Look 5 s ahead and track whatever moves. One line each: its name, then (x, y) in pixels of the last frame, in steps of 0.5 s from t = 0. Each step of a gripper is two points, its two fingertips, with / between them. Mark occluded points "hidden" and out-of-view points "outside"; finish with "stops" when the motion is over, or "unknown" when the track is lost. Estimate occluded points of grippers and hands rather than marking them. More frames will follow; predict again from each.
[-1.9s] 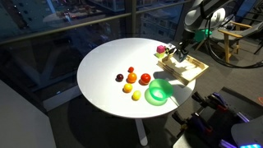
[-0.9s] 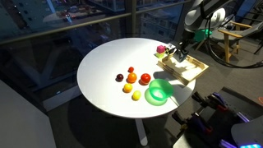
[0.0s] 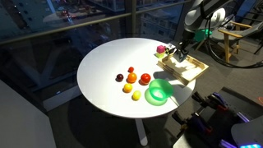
black and blue patterned cube: (180, 56) (180, 56) (180, 56) (180, 56) (180, 56) (180, 57) (179, 57) (176, 58) (172, 61) (169, 64) (165, 67)
gripper: (181, 52)/(179, 53) (181, 52)/(179, 53) (181, 52)/(179, 53) (181, 52)/(179, 53) (182, 52)/(178, 54) (181, 53)/(178, 55) (180, 53)/(178, 54) (177, 54)/(175, 56) (172, 56)/(170, 58) (168, 60)/(166, 61) (165, 64)/(164, 66)

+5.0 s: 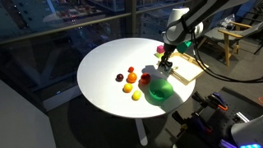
black and blue patterned cube: (165, 67) (166, 73) stops
gripper: (165, 64)/(164, 66) (167, 71)/(165, 72) (167, 72)/(165, 73) (168, 70)/(164, 74) (169, 69)/(163, 74) (169, 69)/(163, 74) (169, 69)/(163, 74) (169, 69)/(163, 74) (168, 69)/(163, 74) (167, 69)/(162, 75) (165, 65)/(160, 72)

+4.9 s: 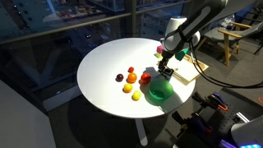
gripper: (165, 66)/(160, 72) (166, 63)/(161, 70) (166, 59)/(161, 66) (165, 55)/(160, 62) (166, 56)/(161, 62) (168, 57)/(162, 63) (167, 54)/(162, 60) (166, 51)/(161, 57) (166, 52)/(161, 58) (165, 50)/(160, 56) (164, 43)/(158, 49)

